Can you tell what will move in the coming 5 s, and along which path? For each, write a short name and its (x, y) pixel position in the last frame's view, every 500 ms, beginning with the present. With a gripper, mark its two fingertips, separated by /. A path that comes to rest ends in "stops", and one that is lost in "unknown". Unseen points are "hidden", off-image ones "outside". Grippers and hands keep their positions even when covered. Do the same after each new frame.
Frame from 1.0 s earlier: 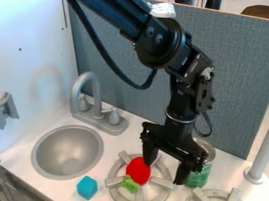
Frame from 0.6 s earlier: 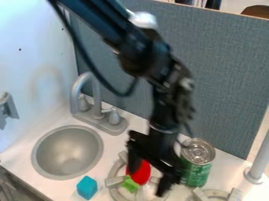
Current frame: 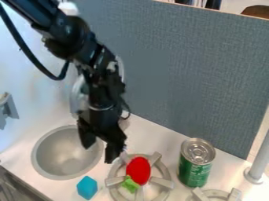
blue cube block: (87, 188) (87, 188) (87, 188) (84, 187) (84, 190) (128, 193) (171, 196) (206, 199) hidden hidden hidden
black robot gripper: (86, 148)/(108, 162) (75, 170)/(95, 186) (64, 180)/(85, 197) (68, 186)/(89, 199) (73, 193)/(90, 199) (115, 196)/(135, 199) (158, 199)/(180, 199) (192, 199)/(216, 199) outside outside outside

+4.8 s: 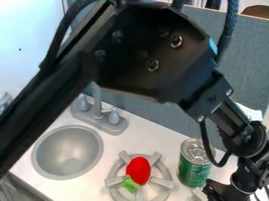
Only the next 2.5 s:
black robot gripper: outside outside outside (204, 171)/(233, 191) (200, 152)/(228, 169) (195, 133)/(222, 148)

